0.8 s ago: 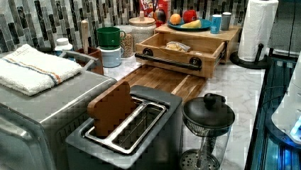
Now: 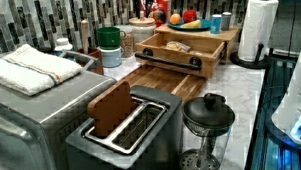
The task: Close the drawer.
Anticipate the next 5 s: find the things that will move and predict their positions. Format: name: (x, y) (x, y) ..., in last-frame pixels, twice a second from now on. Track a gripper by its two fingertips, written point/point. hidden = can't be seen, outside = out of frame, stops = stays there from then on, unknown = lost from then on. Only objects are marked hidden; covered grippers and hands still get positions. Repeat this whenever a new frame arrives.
wooden drawer with black handle: (181, 54) (181, 54) (181, 54) (181, 54) (181, 54) (181, 54) (182, 53) (184, 51) (187, 49) (193, 43) (196, 41)
black robot gripper: (136, 17)/(148, 17) (141, 37)/(151, 35) (136, 51)/(140, 49) (134, 59)/(136, 58) (138, 65)/(140, 64) (152, 70)/(154, 69) (162, 72)/(163, 71) (166, 70)/(167, 69) (170, 67)/(171, 66) (177, 60)/(179, 59) (180, 57)/(182, 56)

